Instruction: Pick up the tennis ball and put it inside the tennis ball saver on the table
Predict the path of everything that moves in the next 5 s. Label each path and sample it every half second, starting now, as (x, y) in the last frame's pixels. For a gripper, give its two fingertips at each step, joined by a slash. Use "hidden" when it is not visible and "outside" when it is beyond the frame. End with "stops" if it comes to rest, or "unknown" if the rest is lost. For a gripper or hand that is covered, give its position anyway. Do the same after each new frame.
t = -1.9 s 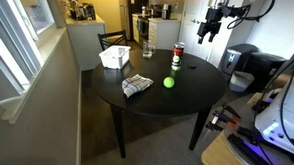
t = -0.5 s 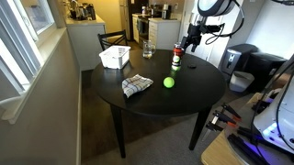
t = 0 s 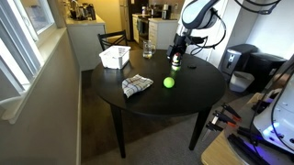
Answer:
gripper: (178, 60)/(169, 62) (169, 69)/(161, 70) (168, 76)/(160, 78) (170, 75)/(162, 78) (171, 73)/(165, 76) (173, 75)/(166, 78) (172, 76)/(165, 78) (175, 81)/(167, 83) stops

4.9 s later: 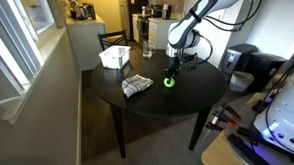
green tennis ball: (169, 82) (171, 76) (174, 67) (179, 54) (184, 45) (187, 40) (184, 39) (180, 39) (178, 40) (176, 41) (176, 43)
gripper: (173, 81)/(169, 84) (174, 77)/(170, 80) (178, 66)/(174, 70) (183, 52)/(179, 56) (191, 43)/(186, 47) (192, 39)/(186, 43) (191, 38)/(186, 41) (185, 37)/(180, 40) (181, 40)/(176, 44) stops

